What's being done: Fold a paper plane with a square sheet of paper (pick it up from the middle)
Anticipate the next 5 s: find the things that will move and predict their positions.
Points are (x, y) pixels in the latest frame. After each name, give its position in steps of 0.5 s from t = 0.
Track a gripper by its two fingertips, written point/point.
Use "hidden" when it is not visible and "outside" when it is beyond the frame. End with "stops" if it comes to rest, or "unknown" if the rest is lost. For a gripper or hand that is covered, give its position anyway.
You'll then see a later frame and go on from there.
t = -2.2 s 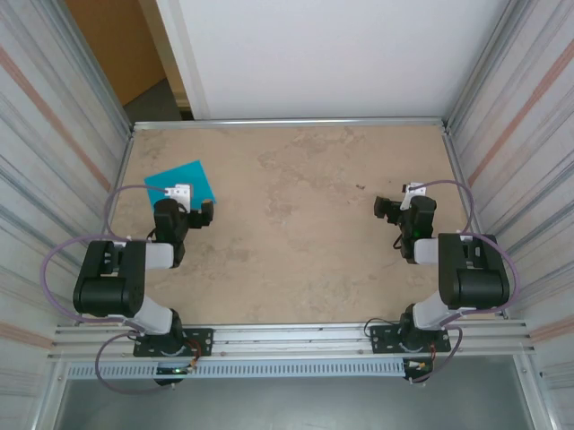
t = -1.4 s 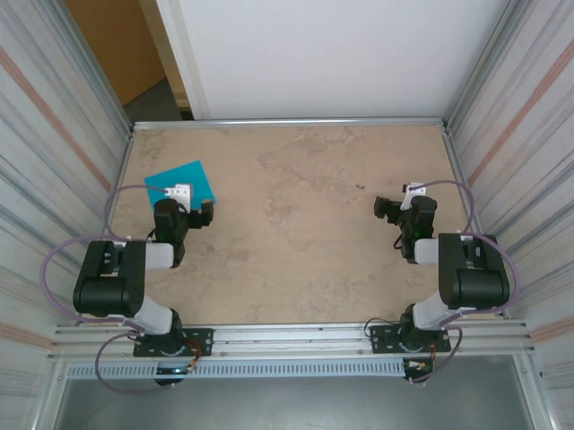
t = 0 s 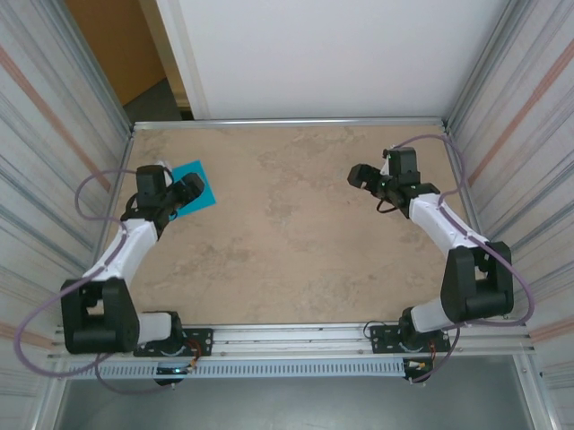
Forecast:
blue sheet of paper: (179, 191) (179, 191) (180, 191) (209, 199) (257, 214) (290, 232) stops
robot's left gripper: (180, 193)/(198, 182) (182, 195)/(189, 189) (186, 197)/(189, 194) (194, 201)/(196, 198) (268, 227)/(270, 226) (287, 229)/(292, 225) (276, 220)/(280, 218) (272, 233)/(275, 231) (272, 238)/(274, 236) stops
robot's right gripper: (353, 176)/(376, 186) (336, 188)/(354, 198) (331, 192)/(348, 202) (331, 193)/(349, 204) (334, 193)/(352, 204) (331, 203)/(345, 211) (316, 228)/(319, 229) (312, 223)/(316, 225) (312, 218)/(316, 220) (312, 231)/(315, 232) (307, 230)/(310, 232)

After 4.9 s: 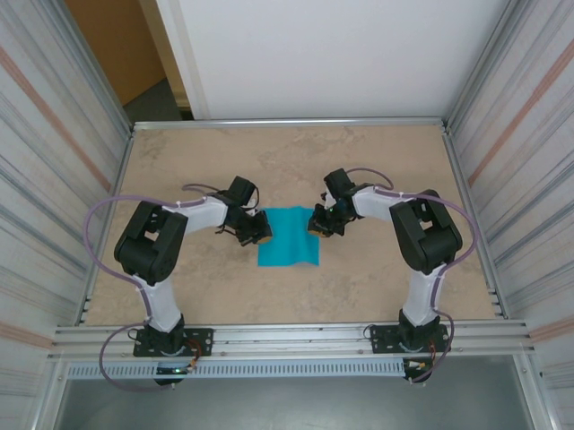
blue sheet of paper: (289, 236) (289, 232) (286, 228) (284, 227) (284, 229) (283, 219) (286, 210) (290, 202) (300, 202) (319, 201) (291, 221)
robot's left gripper: (270, 239)/(271, 238) (273, 237)/(276, 235) (275, 231)/(283, 224) (275, 229)/(287, 220) (275, 232)/(284, 225) (275, 224)/(278, 221) (285, 204)/(288, 201) (283, 204)/(286, 201) (268, 211)/(277, 201) (246, 215)/(259, 200) (254, 230)/(269, 217)
robot's right gripper: (309, 232)/(312, 233) (305, 228)/(307, 229) (299, 225)/(302, 226) (295, 225)/(297, 226) (290, 226)/(293, 227) (310, 204)/(319, 212) (299, 198)/(308, 207) (301, 197)/(303, 200) (314, 202)/(314, 202) (316, 190)/(316, 190) (295, 213)/(295, 213)

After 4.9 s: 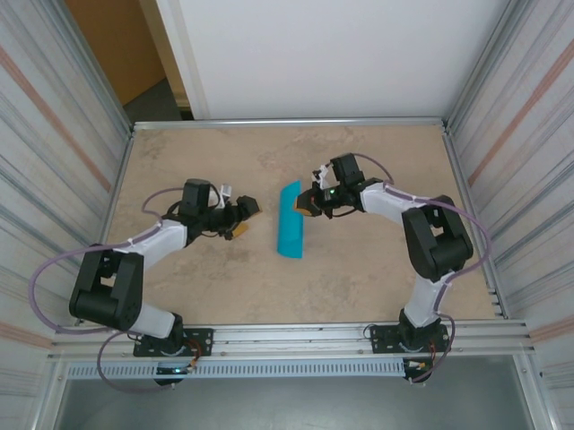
robot's left gripper: (249, 226)/(262, 211) (270, 232)/(284, 223) (275, 224)/(286, 219) (278, 228)/(286, 226) stops
robot's right gripper: (293, 208)/(293, 208) (298, 217)/(298, 217) (297, 217)/(298, 219) (306, 214)/(311, 218) (317, 214)/(321, 218) (320, 211)/(324, 215) (318, 213)/(322, 217) (316, 216)/(320, 219) (307, 222)/(311, 225) (300, 221)/(301, 222) (302, 225)/(303, 226)

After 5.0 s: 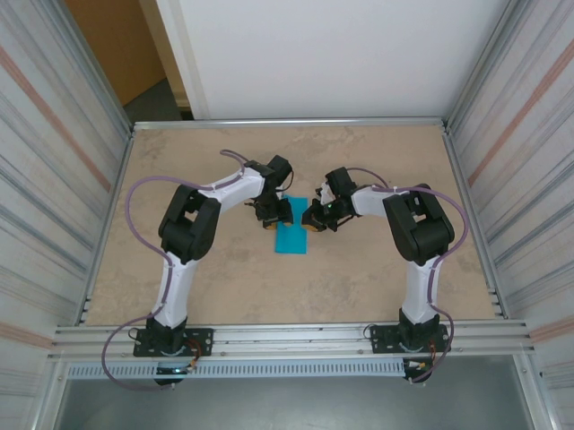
robot's left gripper: (278, 229)/(288, 228) (274, 223)/(287, 221) (293, 215)/(295, 214) (296, 227)/(296, 227) (283, 230)/(283, 230) (275, 221)/(275, 220) (283, 218)/(283, 218) (277, 211)/(277, 211) (285, 208)/(285, 208) (274, 195)/(274, 195) (284, 201)/(284, 201)

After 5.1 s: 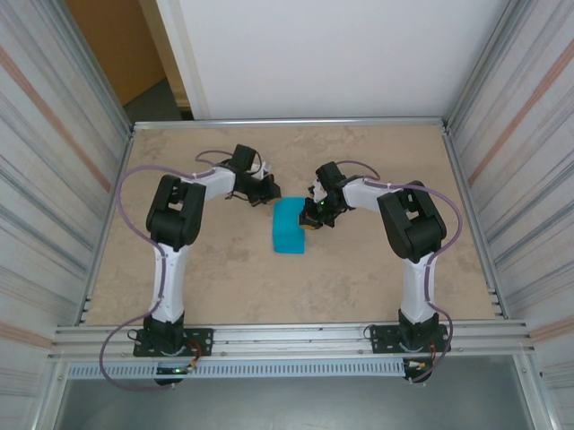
robot's left gripper: (280, 198)/(280, 198) (264, 196)/(264, 196) (287, 228)/(287, 228) (272, 238)/(272, 238) (282, 232)/(283, 232) (268, 244)/(268, 244) (286, 237)/(286, 237) (274, 252)/(274, 252) (270, 242)/(270, 242) (284, 239)/(285, 239) (270, 242)/(270, 242)

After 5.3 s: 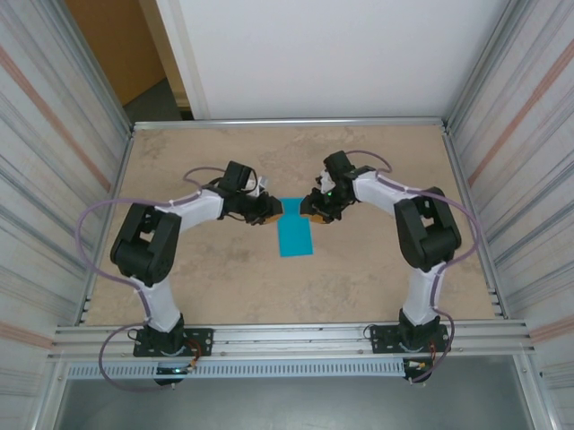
robot's right gripper: (302, 215)/(310, 219) (313, 234)/(323, 241) (308, 240)/(317, 245) (309, 246)/(316, 250) (309, 248)/(316, 251) (307, 247)/(313, 250) (309, 248)/(316, 252) (310, 248)/(315, 251) (310, 241)/(314, 243) stops

